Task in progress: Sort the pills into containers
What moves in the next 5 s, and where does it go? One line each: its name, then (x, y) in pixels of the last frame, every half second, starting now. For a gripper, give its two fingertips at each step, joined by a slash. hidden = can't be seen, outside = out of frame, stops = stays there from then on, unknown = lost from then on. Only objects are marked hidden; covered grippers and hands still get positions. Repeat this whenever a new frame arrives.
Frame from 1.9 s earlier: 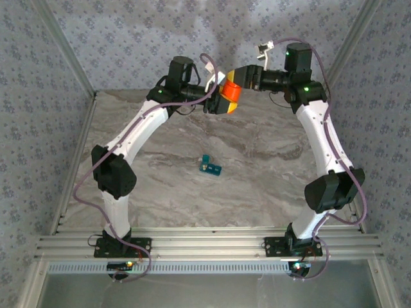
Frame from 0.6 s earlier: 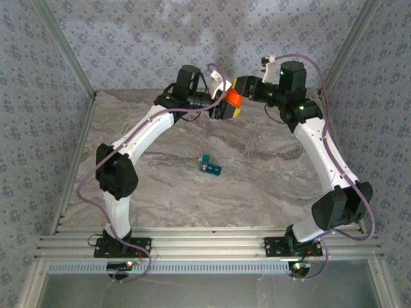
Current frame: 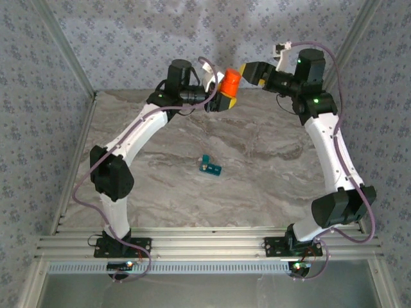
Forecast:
robot's right gripper: (240, 69)/(250, 73) (241, 68)/(250, 71) (231, 69)/(237, 72) (230, 75)/(239, 77) (240, 65)/(250, 70) (233, 70)/(243, 73) (229, 74)/(235, 75) (227, 75)/(233, 75) (229, 78)/(237, 79) (231, 75)/(243, 78) (247, 74)/(256, 76)

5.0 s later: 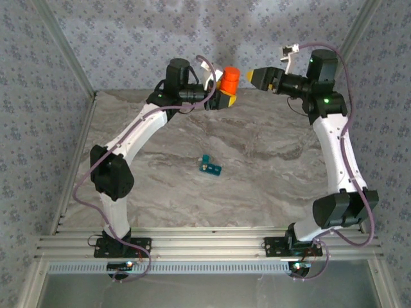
orange pill bottle: (229, 82) (230, 82) (231, 85) (231, 89) (232, 93) (231, 90) (229, 82) stops
robot's right gripper: (247, 75)/(257, 77) (235, 66)/(242, 68) (229, 70)/(235, 71) (229, 72)/(232, 72) (232, 80)/(238, 81) (231, 76)/(239, 78) (242, 71)/(253, 74) (235, 65)/(245, 67) (228, 70)/(236, 70) (229, 70)/(237, 71) (233, 67)/(241, 68)

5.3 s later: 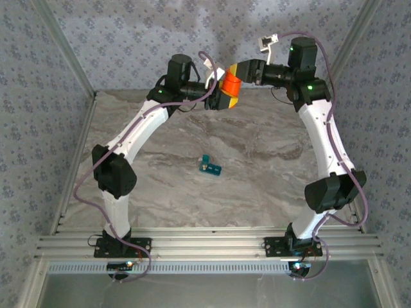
orange pill bottle: (232, 83) (231, 83) (232, 86) (232, 91) (229, 85) (229, 82) (230, 83) (229, 83) (226, 83) stops
robot's left gripper: (235, 93)/(237, 100) (235, 93)/(237, 99) (235, 94)/(238, 101) (235, 99)/(240, 106) (232, 91)/(236, 98) (233, 90)/(236, 97) (233, 92)/(236, 99) (234, 96)/(236, 102) (233, 99)/(238, 106) (231, 92)/(237, 99) (227, 89)/(231, 96)
robot's right gripper: (230, 69)/(237, 70) (229, 72)/(235, 73) (230, 75)/(236, 75) (232, 81)/(238, 83) (233, 70)/(244, 73) (239, 63)/(248, 64) (227, 70)/(234, 71) (228, 75)/(232, 75) (230, 81)/(236, 82) (233, 75)/(244, 78) (244, 70)/(254, 72)

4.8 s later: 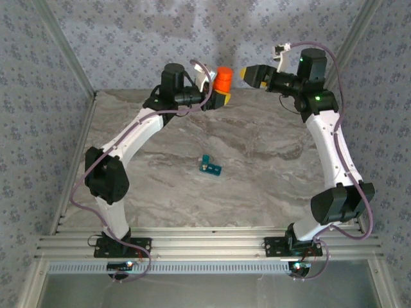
orange pill bottle: (222, 81) (227, 85) (229, 86) (229, 86) (231, 91) (232, 93) (229, 86) (231, 85) (232, 86) (233, 89) (233, 96)
robot's left gripper: (224, 89)/(229, 96) (230, 92)/(233, 99) (231, 95)/(234, 102) (232, 94)/(235, 101) (233, 99)/(238, 107) (234, 96)/(239, 103) (230, 92)/(234, 99) (235, 92)/(237, 99) (235, 94)/(237, 101) (235, 97)/(239, 103) (234, 98)/(240, 105)
robot's right gripper: (241, 72)/(252, 75) (235, 67)/(244, 69) (228, 72)/(236, 73) (228, 74)/(233, 74) (231, 82)/(238, 83) (233, 79)/(243, 81) (244, 72)/(255, 74) (232, 68)/(241, 68) (229, 73)/(235, 73) (230, 77)/(236, 77) (230, 81)/(237, 82)

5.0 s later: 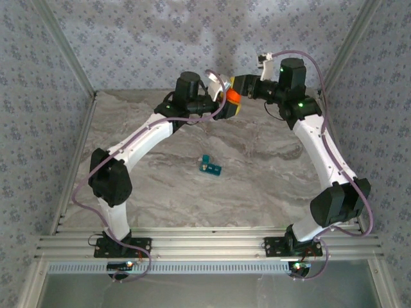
orange pill bottle: (233, 96) (229, 84) (230, 84) (232, 84) (233, 85) (234, 89) (233, 94) (231, 87) (230, 80) (232, 82) (232, 83)
robot's left gripper: (234, 98)/(240, 105) (231, 90)/(236, 97) (232, 87)/(235, 95) (234, 94)/(236, 101) (235, 94)/(237, 101) (236, 98)/(240, 105) (235, 98)/(240, 106) (235, 93)/(240, 101) (232, 87)/(236, 95) (235, 92)/(237, 99) (235, 93)/(237, 100)
robot's right gripper: (230, 81)/(237, 82) (238, 73)/(249, 75) (242, 66)/(249, 67) (234, 71)/(240, 72) (233, 74)/(236, 74) (235, 81)/(240, 81) (234, 82)/(239, 83) (237, 74)/(245, 76) (247, 69)/(256, 71) (239, 68)/(246, 69) (234, 74)/(239, 74)

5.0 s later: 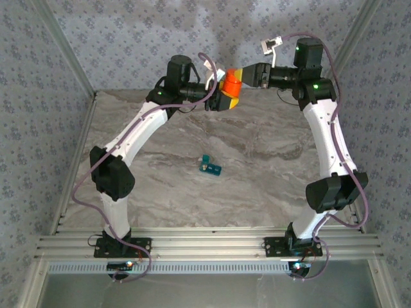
orange pill bottle: (232, 83) (232, 87) (231, 91) (230, 100) (227, 113) (225, 125) stops
robot's left gripper: (235, 93)/(237, 100) (235, 96)/(237, 103) (232, 99)/(236, 107) (230, 107)/(234, 115) (224, 122)/(227, 131) (223, 129)/(225, 138) (224, 128)/(226, 137) stops
robot's right gripper: (235, 74)/(239, 74) (235, 76)/(240, 76) (234, 82)/(240, 83) (245, 82)/(256, 86) (246, 106)/(259, 107) (229, 116)/(242, 113) (227, 117)/(239, 114) (227, 115)/(239, 112) (226, 114)/(238, 111) (226, 115)/(237, 112) (226, 117)/(235, 114)

